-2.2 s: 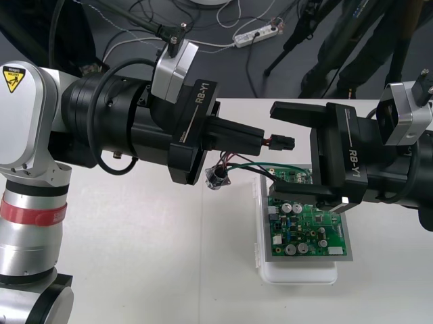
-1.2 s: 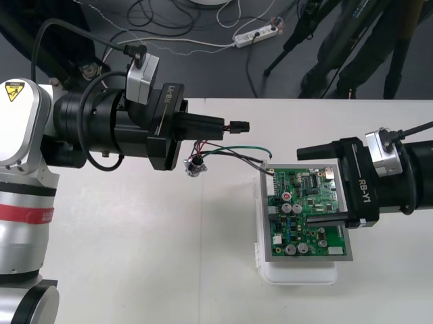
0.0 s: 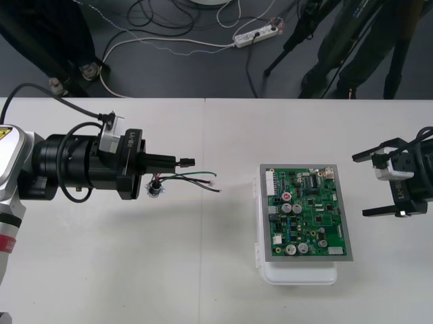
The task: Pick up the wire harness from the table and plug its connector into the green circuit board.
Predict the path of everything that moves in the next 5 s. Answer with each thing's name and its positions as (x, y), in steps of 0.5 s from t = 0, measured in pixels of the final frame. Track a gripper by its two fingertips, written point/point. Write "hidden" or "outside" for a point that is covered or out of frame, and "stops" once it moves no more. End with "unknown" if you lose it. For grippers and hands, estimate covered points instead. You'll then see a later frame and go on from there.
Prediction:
wire harness with black connector: (180, 179) (184, 198) (195, 209) (206, 219) (224, 217) (229, 221) stops
robot's left gripper: (172, 169)/(172, 168) (177, 191)/(177, 189) (182, 214)/(183, 213) (203, 217)/(203, 216) (222, 216)/(222, 215) (234, 223)/(234, 222) (238, 221)/(239, 220) (239, 221)/(240, 220) (242, 224)/(242, 223) (240, 223)/(240, 222) (238, 220)/(238, 219)
robot's right gripper: (361, 206)/(353, 159) (377, 210)/(367, 165) (374, 216)/(365, 172) (370, 222)/(360, 179) (359, 227)/(352, 185) (352, 233)/(343, 191) (348, 235)/(339, 194) stops

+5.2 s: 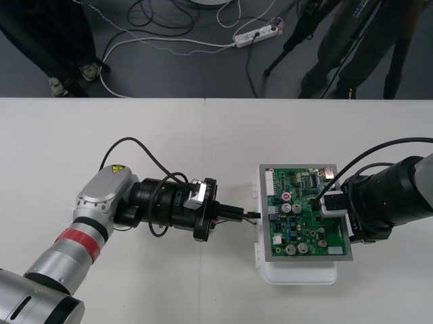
wire harness with black connector: (231, 222) (233, 223) (234, 224) (236, 225) (237, 225) (237, 225) (237, 225) (238, 225) (239, 225) stops
robot's left gripper: (238, 220)/(239, 219) (239, 220)/(239, 219) (243, 222)/(243, 221) (245, 222)/(246, 221) (246, 222)/(246, 221) (247, 223)/(247, 222) (247, 222)/(248, 221) (248, 221)/(249, 220) (250, 220)/(250, 219) (250, 220)/(250, 219) (254, 223)/(254, 222)

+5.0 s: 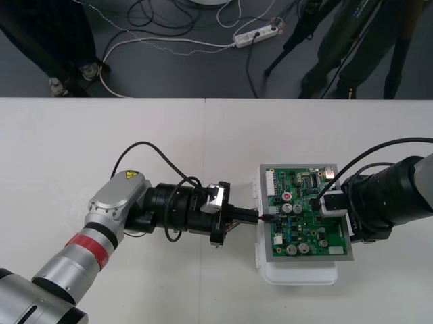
robot's left gripper: (254, 223)/(254, 222) (254, 223)/(254, 222) (252, 234)/(255, 207) (226, 232)/(232, 194) (190, 221)/(199, 183) (157, 205)/(165, 165) (121, 205)/(131, 162) (96, 202)/(107, 158) (90, 200)/(102, 155) (91, 201)/(103, 156) (90, 206)/(103, 160)
robot's right gripper: (345, 234)/(335, 193) (345, 234)/(335, 193) (345, 234)/(335, 193) (346, 232)/(337, 191) (367, 232)/(355, 190) (378, 218)/(365, 173) (372, 217)/(355, 168) (384, 198)/(367, 145) (386, 204)/(370, 149) (384, 219)/(369, 162) (375, 226)/(361, 171)

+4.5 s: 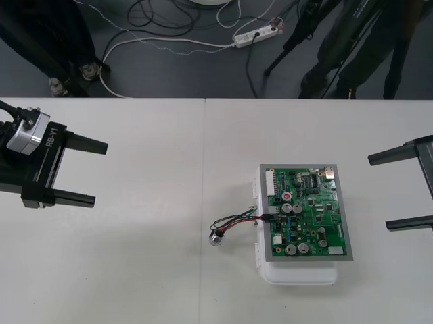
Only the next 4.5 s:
robot's left gripper: (91, 201)/(103, 156) (90, 206)/(103, 160) (90, 206)/(103, 160) (90, 206)/(103, 160) (88, 217)/(100, 172) (83, 239)/(95, 195) stops
robot's right gripper: (384, 219)/(369, 162) (375, 226)/(361, 171) stops

